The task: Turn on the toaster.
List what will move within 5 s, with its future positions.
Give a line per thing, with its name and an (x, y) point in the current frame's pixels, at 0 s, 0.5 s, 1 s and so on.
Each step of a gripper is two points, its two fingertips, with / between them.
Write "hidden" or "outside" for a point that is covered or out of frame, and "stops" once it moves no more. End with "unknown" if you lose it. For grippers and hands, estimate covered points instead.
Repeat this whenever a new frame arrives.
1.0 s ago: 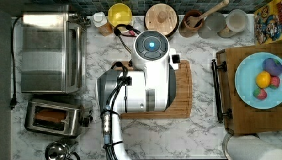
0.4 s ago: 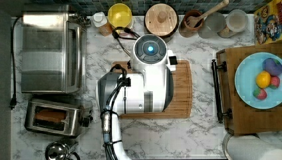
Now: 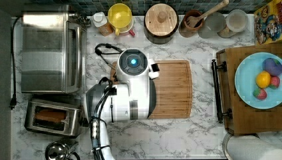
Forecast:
gripper: (133, 86)/(129, 84) (117, 104)/(114, 102) (106, 118)/(102, 117) (89, 124)/(85, 123) (88, 123)/(84, 122) (89, 122)/(85, 122) (91, 123)/(88, 122) (92, 122)/(88, 122) (94, 118)/(90, 118) stops

